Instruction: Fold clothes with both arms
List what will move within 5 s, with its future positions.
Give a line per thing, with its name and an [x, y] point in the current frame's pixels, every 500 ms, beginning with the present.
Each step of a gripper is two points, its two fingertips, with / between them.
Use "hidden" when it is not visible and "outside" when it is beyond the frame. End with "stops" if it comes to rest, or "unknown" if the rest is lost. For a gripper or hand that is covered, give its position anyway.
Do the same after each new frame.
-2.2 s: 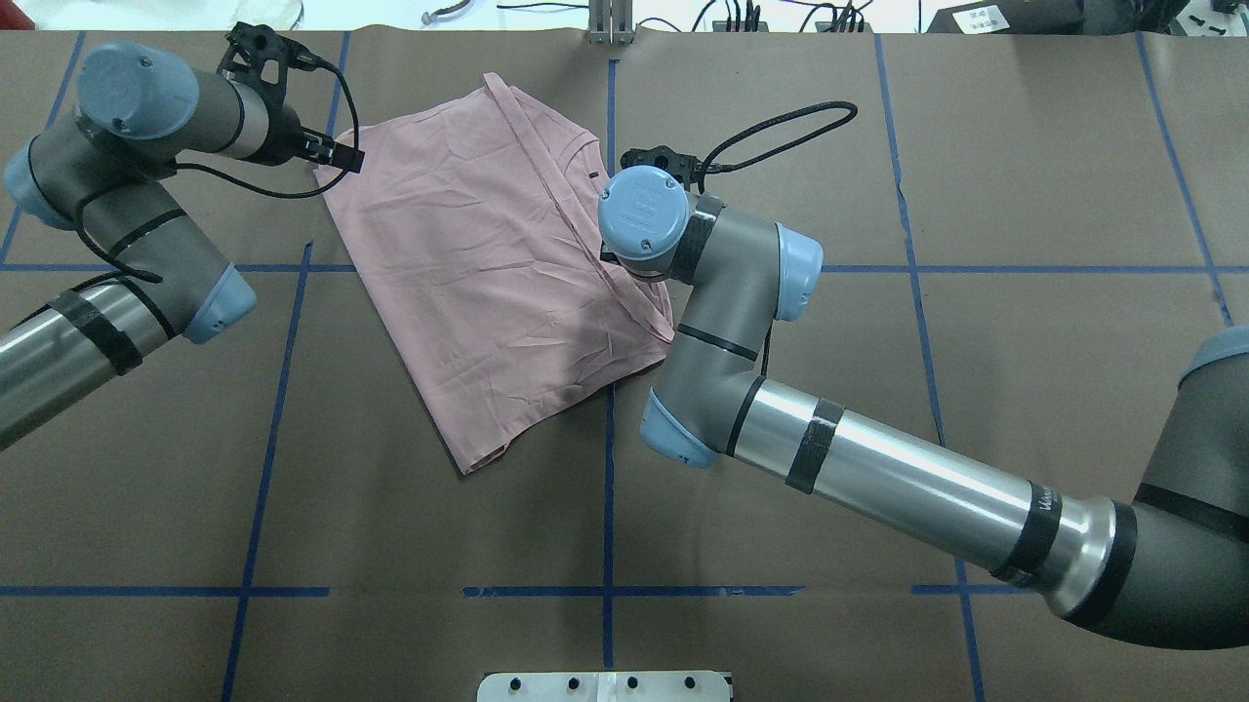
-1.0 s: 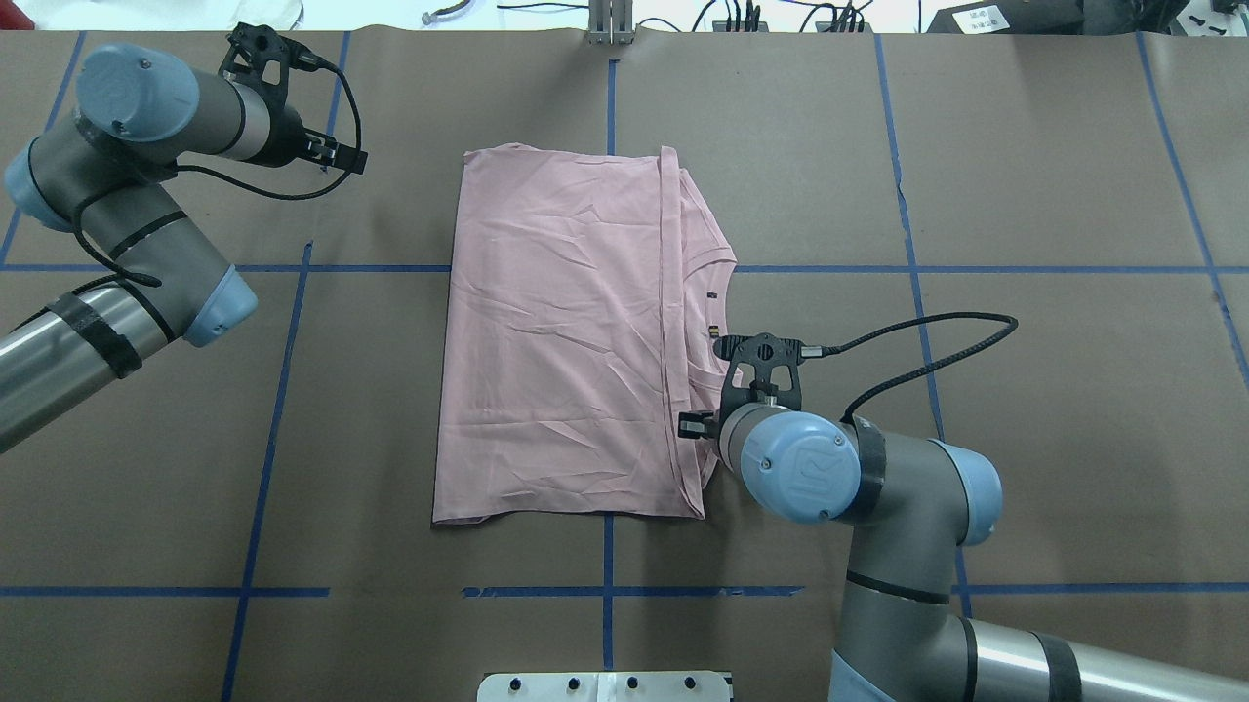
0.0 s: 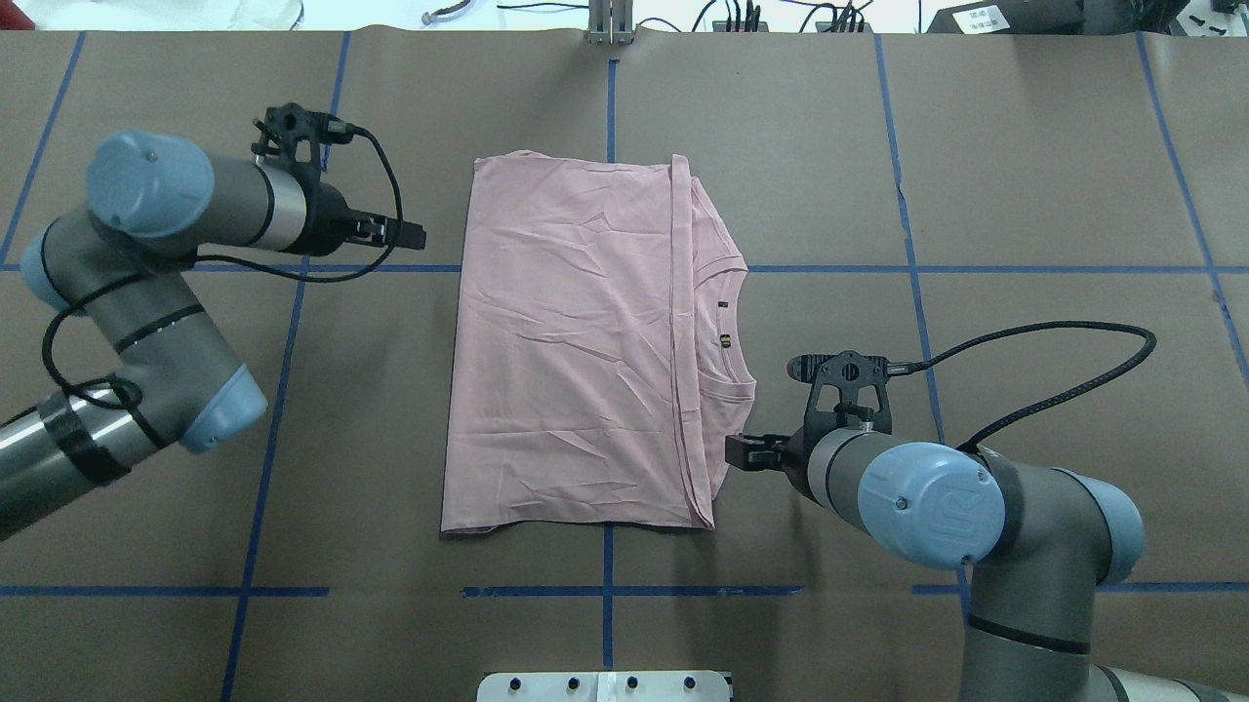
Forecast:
robot's left gripper: [360, 225]/[420, 236] [373, 384]/[436, 388] [393, 474]/[455, 467] [431, 499]/[475, 489] [439, 520]/[483, 510] [451, 529]/[483, 521] [465, 524]/[471, 522] [438, 523]/[484, 511] [436, 522]/[477, 512] [441, 522]/[479, 513] [464, 517]/[466, 516]

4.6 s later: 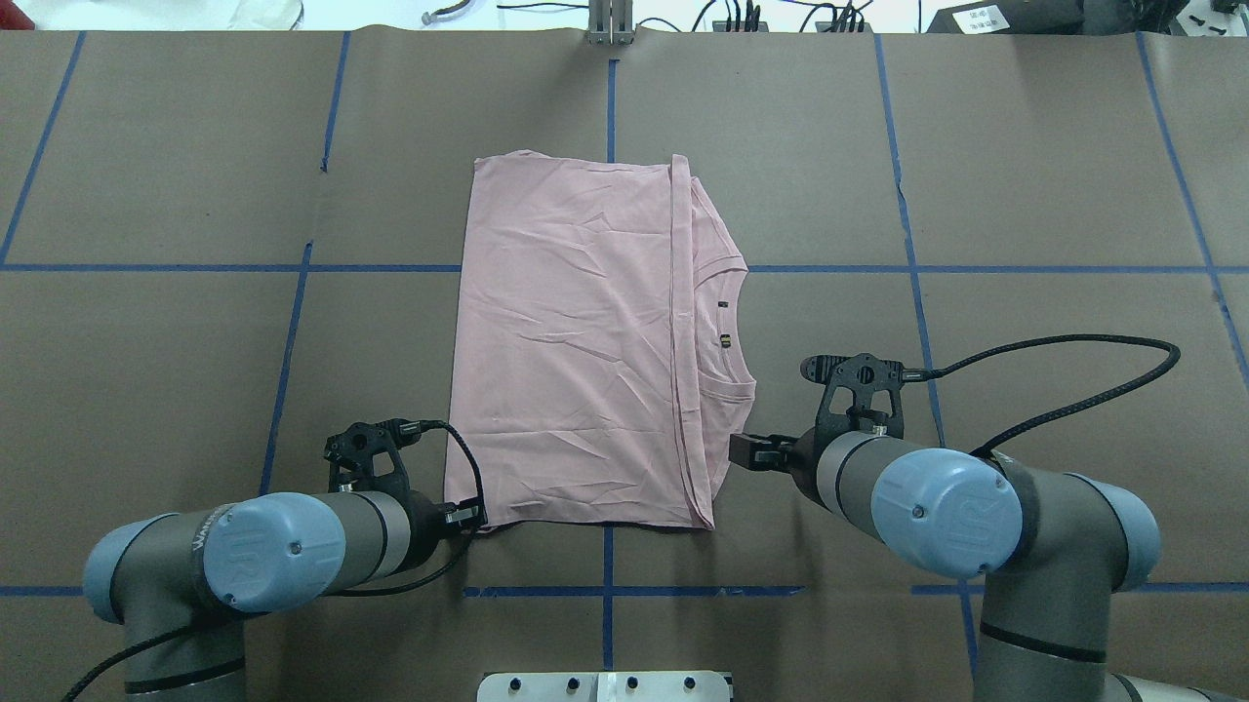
robot's right gripper: [745, 442]/[821, 447] [744, 443]/[819, 449] [700, 472]/[765, 491] [669, 487]/[725, 506] [658, 488]/[708, 504] [658, 491]/[707, 508] [657, 493]/[706, 509] [657, 495]/[706, 511] [661, 499]/[703, 512] [662, 500]/[692, 511] [670, 499]/[675, 501]

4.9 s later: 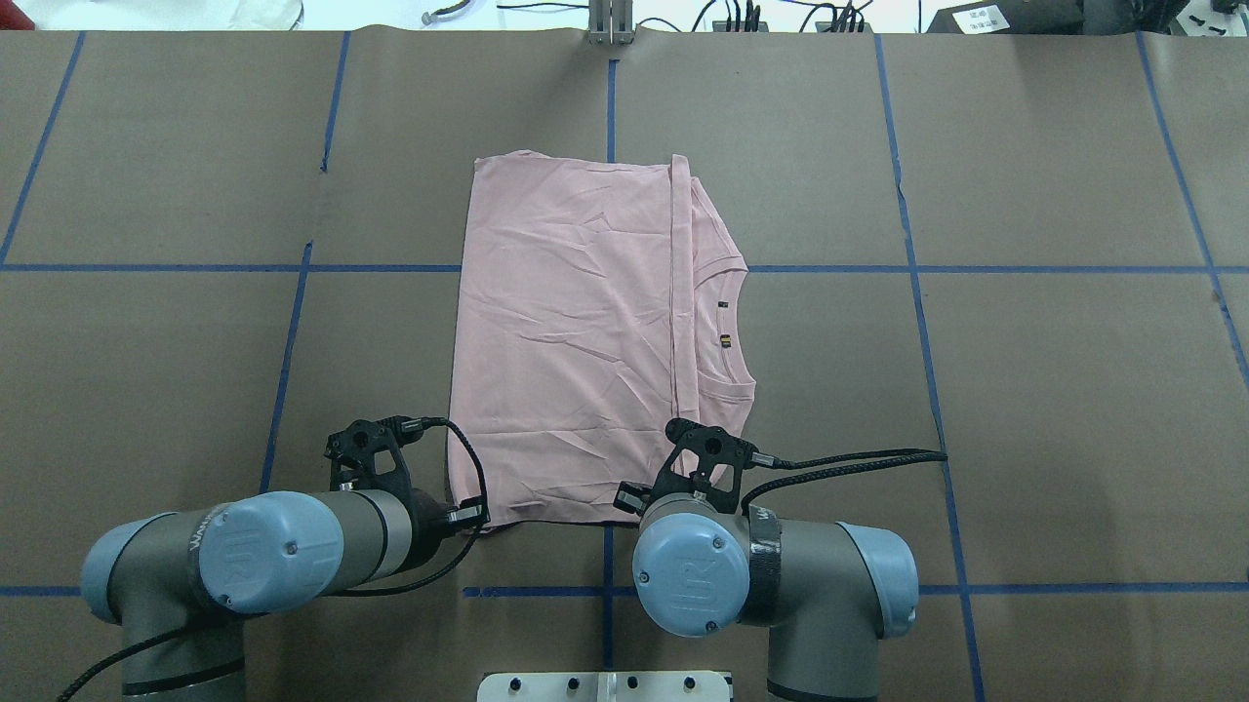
pink shirt: [589, 341] [594, 341] [602, 391] [608, 424] [609, 419] [611, 414] stops
robot's left gripper: [469, 515]/[470, 515] [473, 514]/[474, 514] [462, 531]/[463, 531] [434, 556]/[435, 556] [464, 486]/[465, 486] [463, 380]/[464, 380] [471, 339]/[472, 339] [476, 321]/[477, 321] [465, 314]/[486, 314] [422, 301]/[491, 304] [419, 301]/[491, 304]
robot's right gripper: [668, 499]/[678, 503] [672, 490]/[676, 491] [702, 501]/[707, 503] [742, 558]/[747, 560] [720, 488]/[725, 489] [713, 392]/[717, 393] [692, 349]/[696, 350] [687, 336]/[690, 338] [669, 331]/[691, 335] [622, 347]/[695, 352] [636, 364]/[707, 360]

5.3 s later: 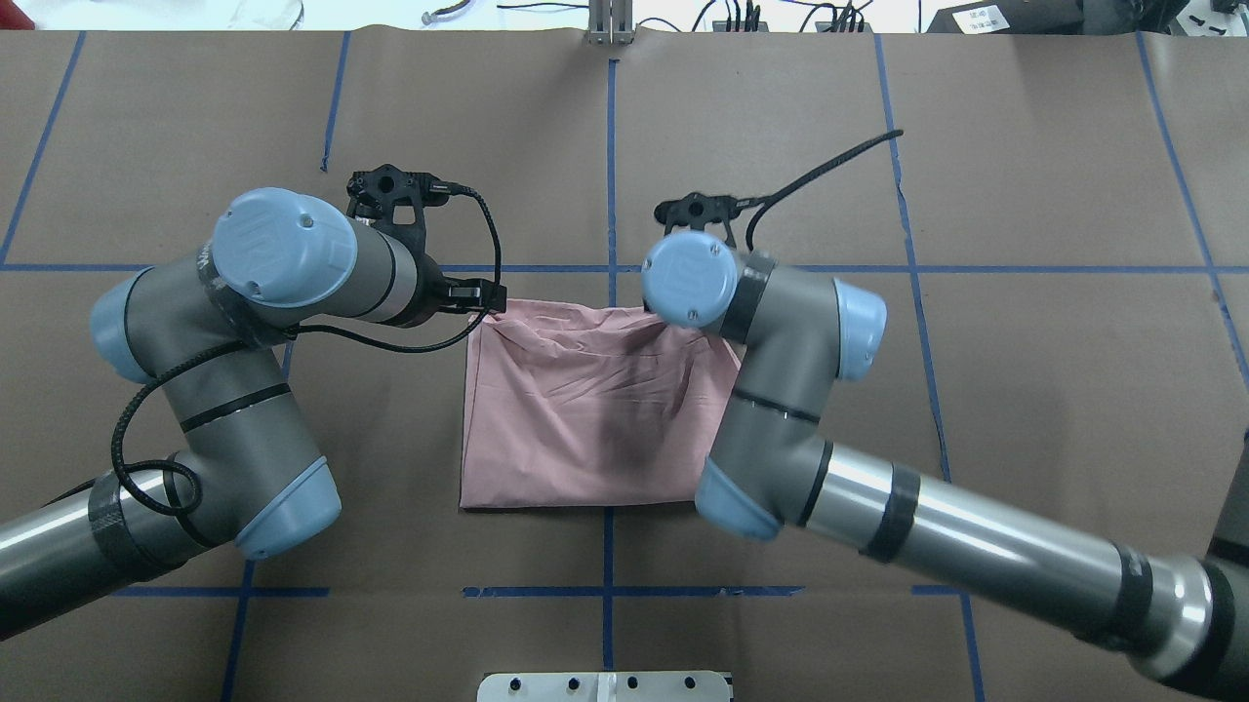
robot's left gripper: [419, 301]/[492, 305] [419, 309]/[491, 311] [466, 364]/[537, 365] [483, 373]/[552, 373] [425, 290]/[493, 291] [385, 221]/[455, 229] [278, 171]/[356, 193] [94, 120]/[177, 158] [9, 134]/[94, 167] outside/[4, 169] outside
robot's right gripper: [675, 307]/[744, 301] [720, 208]/[789, 203] [704, 195]/[774, 193] [706, 197]/[776, 195] [713, 202]/[782, 200] [725, 213]/[795, 210] [810, 208]/[881, 199] [1002, 183]/[1072, 163] [1143, 203]/[1215, 183] outside outside

